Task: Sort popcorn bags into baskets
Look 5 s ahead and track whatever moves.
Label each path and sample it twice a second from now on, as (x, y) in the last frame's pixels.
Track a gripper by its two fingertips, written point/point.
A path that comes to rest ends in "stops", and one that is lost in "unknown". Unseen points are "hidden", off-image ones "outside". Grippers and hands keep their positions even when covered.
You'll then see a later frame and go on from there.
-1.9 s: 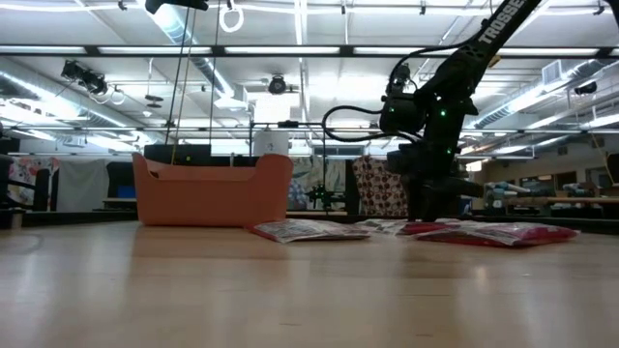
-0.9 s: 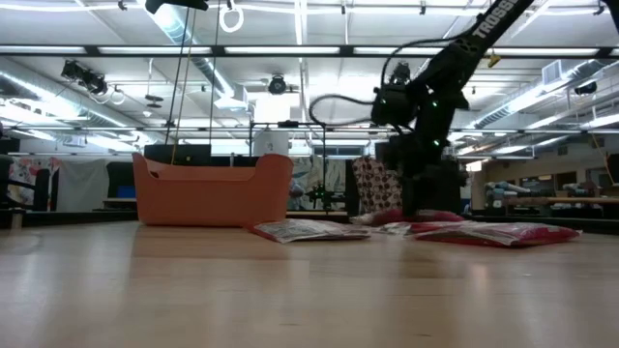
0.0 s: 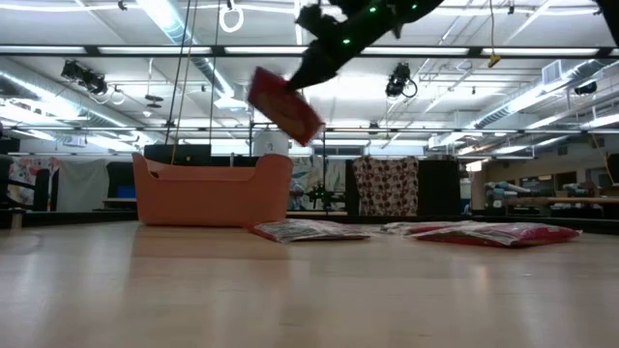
red popcorn bag: (284, 106) (220, 114) (212, 171) (209, 178) stops
red popcorn bag: (496, 234) (496, 234) (496, 234) (496, 234) (496, 234) (496, 234) (496, 234) (496, 234) (492, 233) (488, 231) (427, 231)
robot's left gripper: outside outside outside outside outside (215, 3)/outside stops
robot's right gripper: (283, 87)/(283, 87) (222, 98)/(222, 97) (220, 155)/(222, 152) (240, 98)/(243, 99) (348, 142)/(347, 145) (421, 182)/(418, 184) (475, 196)/(460, 199) (560, 218)/(532, 215) (544, 243)/(520, 236) (510, 229)/(508, 228) (401, 139)/(400, 139)

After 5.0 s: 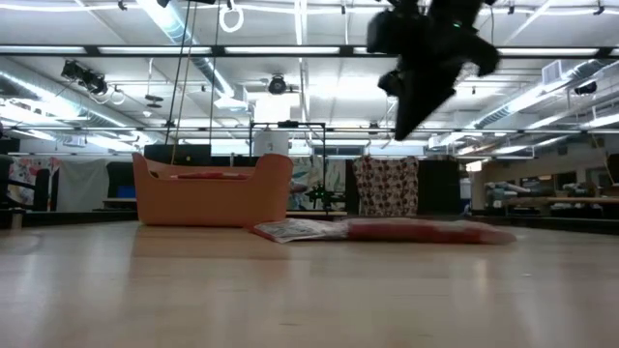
red popcorn bag: (427, 231) (432, 231) (435, 231) (438, 231) (440, 230) (414, 208) (351, 148) (303, 105) (262, 128) (221, 165) (213, 173)
robot's left gripper: (215, 2)/outside (215, 2)/outside (214, 4)/outside (213, 5)/outside (213, 5)/outside (213, 5)/outside (200, 31)/(200, 23) outside outside outside outside
robot's right gripper: (401, 139)/(400, 139) (384, 119)/(379, 124) (450, 196)/(426, 203) (449, 232)/(426, 226) (456, 245)/(454, 244) (419, 196)/(418, 196) (351, 131)/(351, 131) (306, 71)/(306, 71) (240, 97)/(240, 97) (225, 157)/(225, 155) (249, 108)/(253, 108)

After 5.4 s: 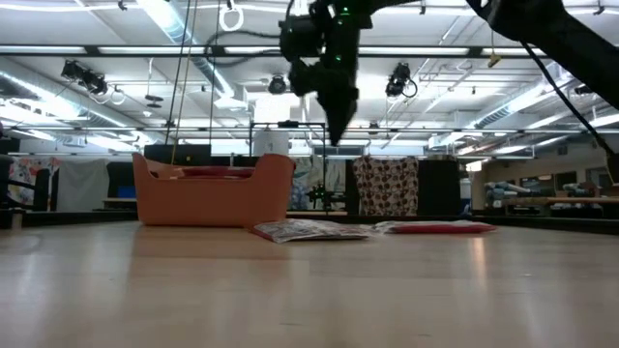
red popcorn bag: (437, 228) (437, 228) (437, 228) (437, 228) (421, 219) (405, 210) (360, 163) (305, 102) (266, 106) (244, 137) (229, 160)
robot's right gripper: (331, 142)/(333, 144) (393, 167)/(392, 168) (447, 209)/(439, 209) (451, 227)/(436, 222) (448, 238)/(439, 232) (426, 217)/(426, 217) (356, 145)/(356, 145) (314, 67)/(314, 67) (263, 73)/(263, 73) (255, 123)/(256, 123) (248, 119)/(251, 119)

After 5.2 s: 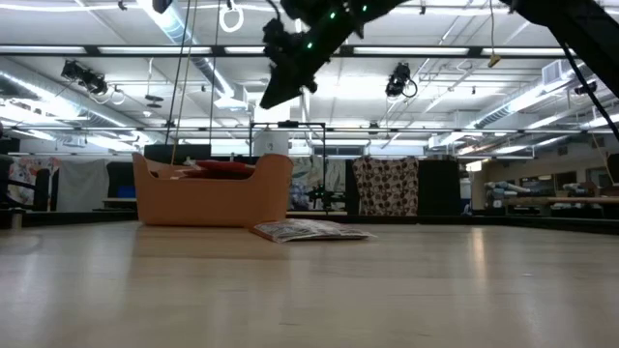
red popcorn bag: (309, 230) (309, 230) (309, 230) (309, 230) (309, 230) (309, 231) (309, 232) (307, 232) (307, 232) (296, 231) (309, 214)
robot's left gripper: outside (193, 33)/(190, 21) (257, 72)/(254, 60) (294, 146)/(291, 139) (317, 187)/(327, 181) (290, 225)/(305, 221) (308, 229)/(304, 232) (347, 162)/(359, 159) (348, 188)/(373, 185) (327, 227)/(347, 231) (331, 222)/(332, 222)
robot's right gripper: (261, 106)/(263, 107) (337, 85)/(338, 86) (388, 35)/(390, 37) outside outside outside outside outside outside outside outside

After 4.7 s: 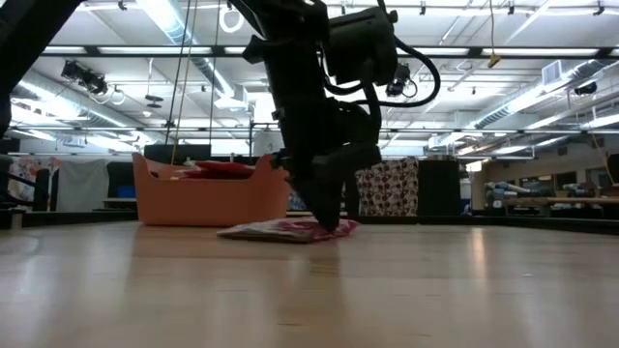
red popcorn bag: (288, 230) (323, 203) (329, 164) (297, 121) (263, 100) (228, 154) (220, 161) stops
robot's left gripper: (326, 229)/(332, 232) (356, 184)/(356, 184) (353, 130)/(353, 130) (325, 72)/(325, 72) (275, 75)/(275, 75) (240, 143)/(240, 143) (231, 150)/(230, 152) (223, 127)/(224, 124) (210, 100)/(213, 95) (190, 90)/(193, 83) (187, 84)/(189, 75)
robot's right gripper: outside outside outside outside outside outside outside outside outside (484, 16)/(484, 17) (496, 32)/(496, 33)

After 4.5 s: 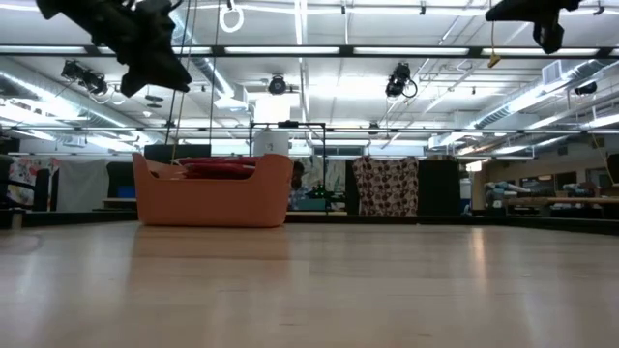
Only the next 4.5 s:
robot's left gripper: (190, 90)/(193, 83) (187, 84)/(189, 75) (180, 111)/(182, 100) (175, 140)/(178, 129) (173, 148)/(175, 139) (177, 139)/(176, 139) (179, 133)/(178, 132) (182, 117)/(184, 106) (174, 146)/(177, 137) (175, 144)/(177, 135)
robot's right gripper: (484, 16)/(484, 17) (496, 32)/(496, 33) (493, 59)/(493, 61) (481, 86)/(481, 87) (477, 107)/(477, 109) (477, 108)/(477, 108) (477, 81)/(478, 81) (477, 81)/(478, 81) (477, 82)/(478, 82) (479, 119)/(479, 119)

